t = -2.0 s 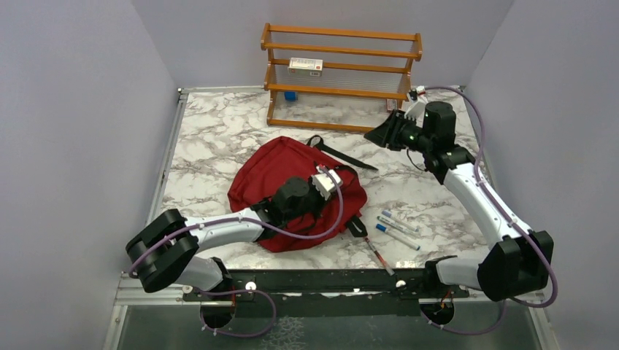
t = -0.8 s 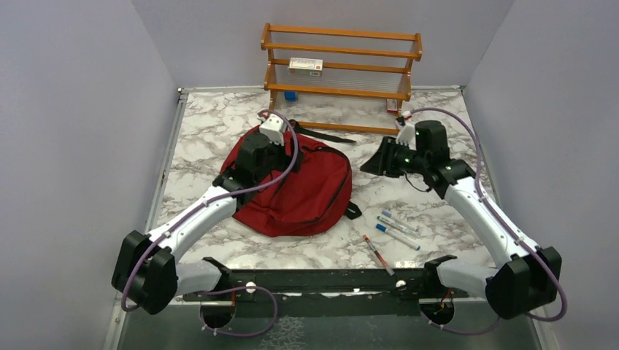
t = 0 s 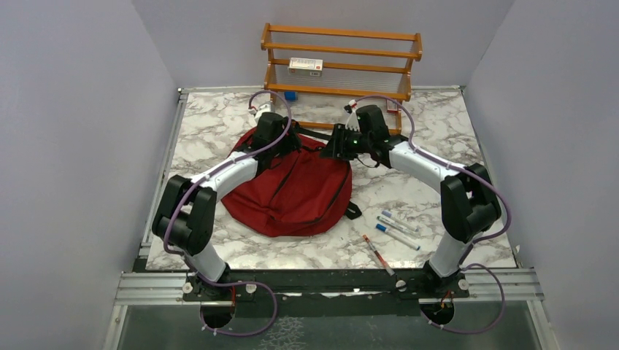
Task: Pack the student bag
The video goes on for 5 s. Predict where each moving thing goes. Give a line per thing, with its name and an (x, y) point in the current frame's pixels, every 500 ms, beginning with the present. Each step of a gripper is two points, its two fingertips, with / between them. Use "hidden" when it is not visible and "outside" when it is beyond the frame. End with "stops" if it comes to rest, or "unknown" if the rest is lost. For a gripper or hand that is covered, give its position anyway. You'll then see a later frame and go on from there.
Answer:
robot's left gripper: (283, 147)/(299, 140) (288, 152)/(301, 146) (294, 150)/(300, 147) (299, 149)/(299, 149) (299, 142)/(299, 142) (294, 151)/(294, 151) (294, 153)/(294, 153) (296, 156)/(296, 156) (295, 159)/(295, 159) (289, 164)/(289, 164) (277, 177)/(277, 177)
robot's right gripper: (320, 156)/(327, 157) (320, 159)/(327, 160) (321, 161)/(328, 162) (321, 161)/(328, 162) (320, 160)/(327, 161) (313, 153)/(320, 156) (303, 149)/(313, 156) (299, 148)/(308, 155) (303, 154)/(304, 154) (303, 153)/(303, 153) (302, 147)/(302, 147)

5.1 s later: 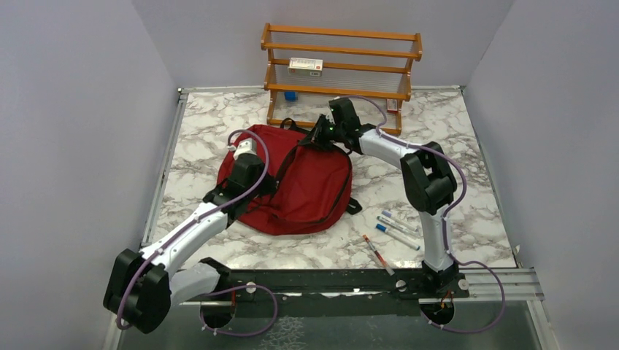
robot's left gripper: (275, 179)/(275, 179) (264, 199)/(264, 199) (251, 202)/(263, 194) (255, 175)/(276, 173) (255, 172)/(277, 172) (259, 173)/(281, 176) (267, 167)/(291, 172) (269, 166)/(291, 172) (268, 165)/(279, 169) (277, 160)/(277, 160) (283, 151)/(283, 151)
robot's right gripper: (301, 144)/(301, 144) (300, 142)/(300, 142) (302, 142)/(306, 143) (305, 141)/(314, 144) (287, 162)/(298, 165) (298, 172)/(298, 172) (298, 174)/(298, 174) (298, 173)/(298, 173) (298, 173)/(298, 173) (298, 171)/(298, 171) (307, 163)/(307, 163)

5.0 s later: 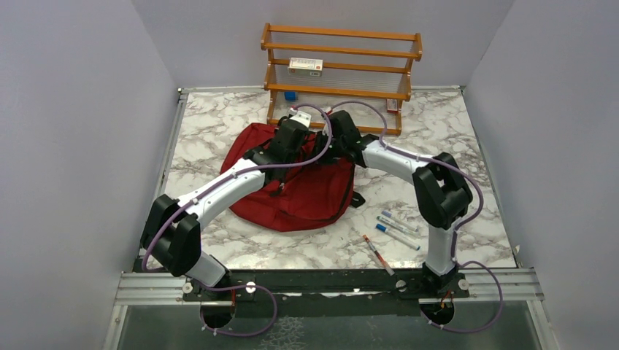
red pen: (378, 254) (378, 254) (378, 254) (378, 254) (378, 254) (375, 253) (354, 222) (324, 172) (300, 149) hidden hidden
robot's right gripper: (307, 163)/(307, 163) (320, 168)/(323, 168) (360, 198)/(369, 199) (371, 236)/(384, 236) (370, 247)/(382, 246) (371, 252)/(373, 252) (357, 219)/(358, 219) (324, 166)/(325, 167) (301, 143)/(302, 144) (295, 151)/(296, 152) (275, 164)/(276, 165)

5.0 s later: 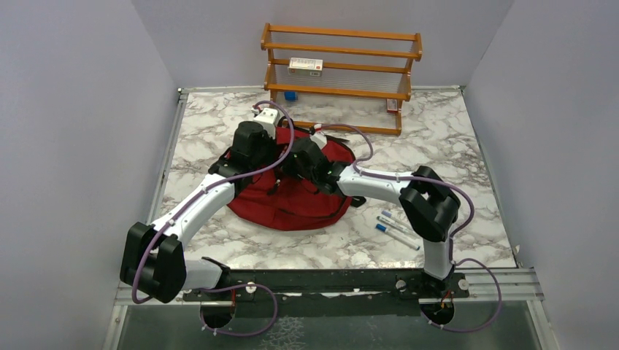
robot's right gripper: (276, 164)/(277, 164) (265, 166)/(273, 168) (289, 164)/(298, 165) (355, 190)/(369, 196) (382, 221)/(399, 234) (386, 223)/(399, 236) (389, 227)/(399, 238) (388, 228)/(398, 238) (390, 219)/(401, 232) (393, 223)/(403, 237) (393, 223)/(403, 237)

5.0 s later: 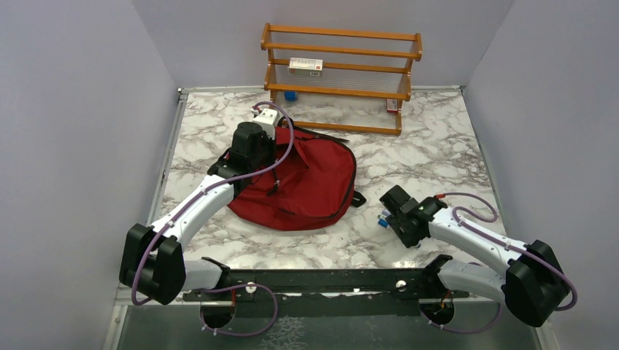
white marker with blue cap: (399, 234) (399, 231) (399, 227) (399, 222) (396, 214) (389, 207) (381, 200) (377, 188) (363, 176) (312, 164) (299, 168)
white marker with purple cap: (399, 221) (399, 221) (399, 220) hidden hidden hidden (377, 192) stops
thin white pen with green tip: (396, 226) (396, 225) (397, 223) hidden hidden hidden hidden hidden (375, 192) stops
robot's right gripper: (393, 223)/(403, 237) (392, 223)/(399, 234) (389, 221)/(396, 230) (387, 219)/(393, 226) (384, 216)/(388, 220) (378, 212)/(382, 213) (377, 209)/(380, 210) (386, 203)/(389, 205) (363, 182)/(366, 182) (312, 174)/(314, 174) (300, 176)/(302, 177)

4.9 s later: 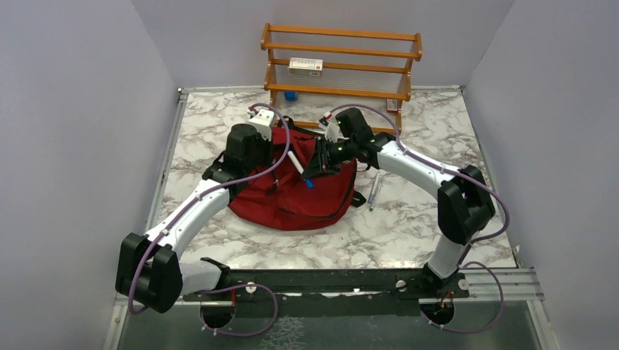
white marker with blue cap: (301, 169) (290, 159) (283, 151) hidden hidden hidden hidden hidden hidden hidden hidden
thin white pen with green tip: (375, 192) (375, 192) (375, 192) (375, 192) (375, 192) (375, 192) (375, 192) (375, 192) (377, 191) (361, 159) (309, 163)
robot's right gripper: (302, 178)/(305, 178) (290, 166)/(292, 167) (274, 165)/(276, 166) (276, 168)/(282, 169) (327, 151)/(335, 151) (378, 184)/(386, 186) (375, 193)/(383, 195) (374, 197)/(381, 199) (377, 198)/(378, 199) (359, 158)/(359, 158) (304, 170)/(305, 170)

